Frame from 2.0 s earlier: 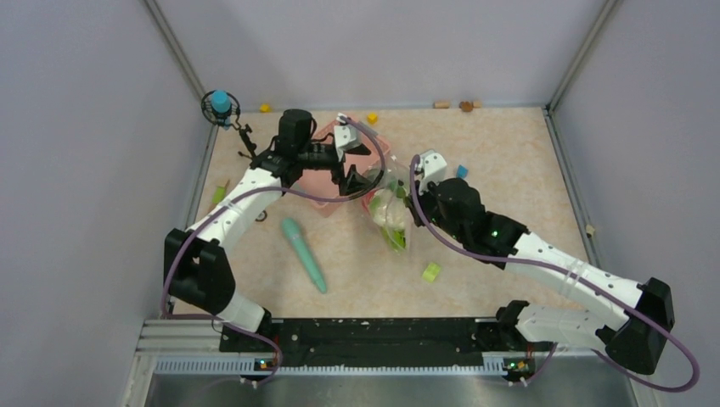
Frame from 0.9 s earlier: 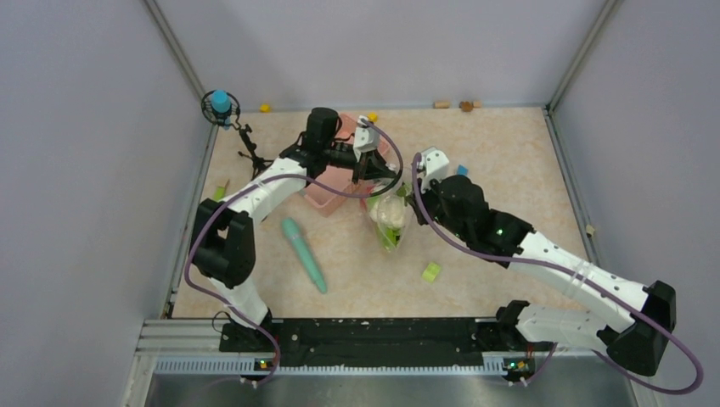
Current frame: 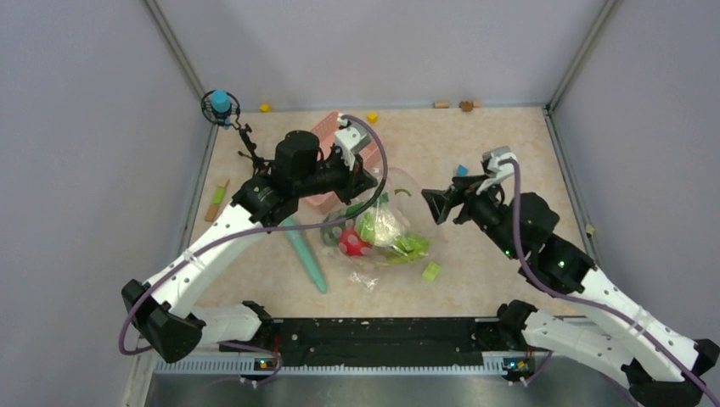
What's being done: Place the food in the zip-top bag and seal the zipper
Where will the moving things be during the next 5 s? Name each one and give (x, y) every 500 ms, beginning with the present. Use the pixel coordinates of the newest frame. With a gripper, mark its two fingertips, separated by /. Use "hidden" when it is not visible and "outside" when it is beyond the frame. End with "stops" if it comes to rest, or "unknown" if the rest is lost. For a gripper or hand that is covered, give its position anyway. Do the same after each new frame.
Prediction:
clear zip-top bag of toy vegetables: (380, 228) (388, 199) (380, 207) (373, 209) (367, 214) (367, 218) (369, 227) (369, 237) (369, 240) (377, 244) (380, 247)
robot's left gripper: (376, 181)/(376, 181) (380, 174)/(380, 174) (376, 176)/(376, 176) (373, 180)/(373, 180) (372, 183)/(372, 183) (373, 186)/(373, 186) (345, 167)/(368, 192) (348, 165)/(364, 192) (375, 160)/(381, 188) (374, 180)/(379, 207) (373, 189)/(379, 215)
robot's right gripper: (424, 189)/(452, 177) (424, 235)/(446, 217) (419, 229)/(444, 214) (394, 231)/(411, 205) (380, 219)/(389, 204) (385, 213)/(385, 212) (389, 214)/(389, 213) (382, 218)/(382, 217) (384, 232)/(385, 231) (413, 237)/(413, 237) (435, 243)/(437, 242)

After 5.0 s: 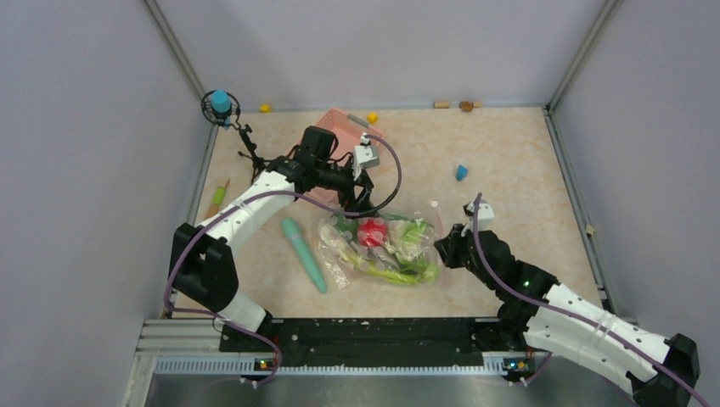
clear zip-top bag of toy vegetables: (380, 247) (380, 248) (380, 248) (380, 248) (382, 241) (394, 214) (375, 231) (375, 226) (381, 230) (385, 237) (379, 249)
robot's left gripper: (374, 188)/(379, 214) (372, 192)/(378, 218) (372, 196)/(375, 224) (371, 199)/(373, 227) (368, 195)/(372, 224) (367, 176)/(375, 207) (372, 178)/(377, 208) (378, 190)/(377, 209) (380, 204)/(380, 204) (395, 190)/(395, 190) (388, 217)/(388, 217)
robot's right gripper: (435, 242)/(437, 242) (427, 227)/(454, 226) (424, 202)/(445, 193) (423, 207)/(430, 202) (418, 196)/(419, 195) (387, 182)/(387, 180) (373, 199)/(373, 197) (370, 190)/(370, 188) (384, 206)/(385, 189) (413, 217)/(430, 181) (406, 226)/(415, 189)

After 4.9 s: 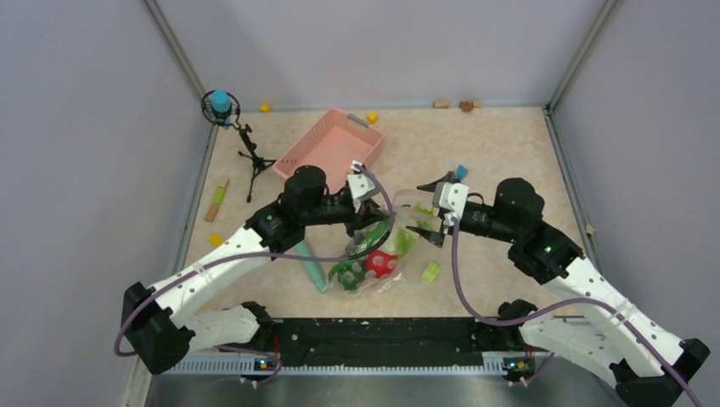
robot's left gripper: (389, 216)/(389, 216) (382, 227)/(382, 227) (383, 230)/(383, 230) (382, 231)/(382, 231) (383, 231)/(383, 231) (382, 229)/(382, 229) (383, 218)/(385, 229) (384, 219)/(385, 224) (384, 221)/(385, 227) (383, 217)/(386, 230) (383, 225)/(383, 225)
robot's right gripper: (406, 225)/(416, 189) (392, 236)/(390, 205) (382, 232)/(378, 210) (377, 233)/(374, 218) (378, 237)/(375, 224) (374, 226)/(374, 224) stops

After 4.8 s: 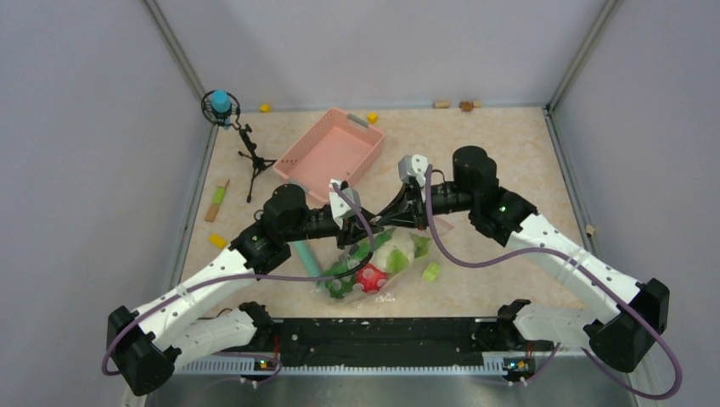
clear zip-top bag of toy vegetables: (376, 262) (375, 260) (376, 251) (377, 243) (377, 238) (378, 234) (379, 231) stops
robot's left gripper: (382, 221)/(384, 227) (382, 226)/(382, 226) (374, 221)/(374, 221) (366, 214)/(366, 214) (363, 210)/(363, 210) (358, 207)/(358, 207) (355, 206)/(355, 206) (354, 206)/(354, 206) stops
robot's right gripper: (375, 221)/(375, 219) (377, 219)/(377, 218) (388, 212)/(388, 211) (396, 200)/(396, 198) (400, 195)/(401, 193) (405, 187)/(406, 185) (413, 180)/(414, 179) (420, 175)/(421, 174) (429, 171)/(430, 170) (434, 169)/(435, 168) (435, 169)/(436, 168)

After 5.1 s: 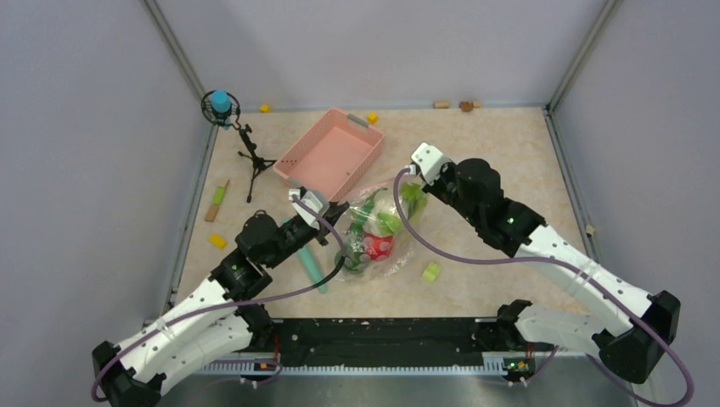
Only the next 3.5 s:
clear zip-top bag of toy vegetables: (380, 226) (382, 223) (397, 208) (459, 192) (486, 202) (494, 218) (497, 224) (499, 228)
robot's left gripper: (347, 203)/(347, 203) (339, 197)/(350, 207) (330, 182)/(359, 202) (325, 180)/(355, 197) (316, 178)/(348, 190) (310, 177)/(343, 187) (309, 177)/(342, 186) (294, 176)/(329, 175)
robot's right gripper: (435, 169)/(436, 168) (438, 170)/(439, 169) (446, 158)/(447, 157) (527, 159)/(529, 159) (572, 187)/(574, 188) (566, 197)/(583, 207) (551, 183)/(585, 208) (543, 176)/(577, 200)

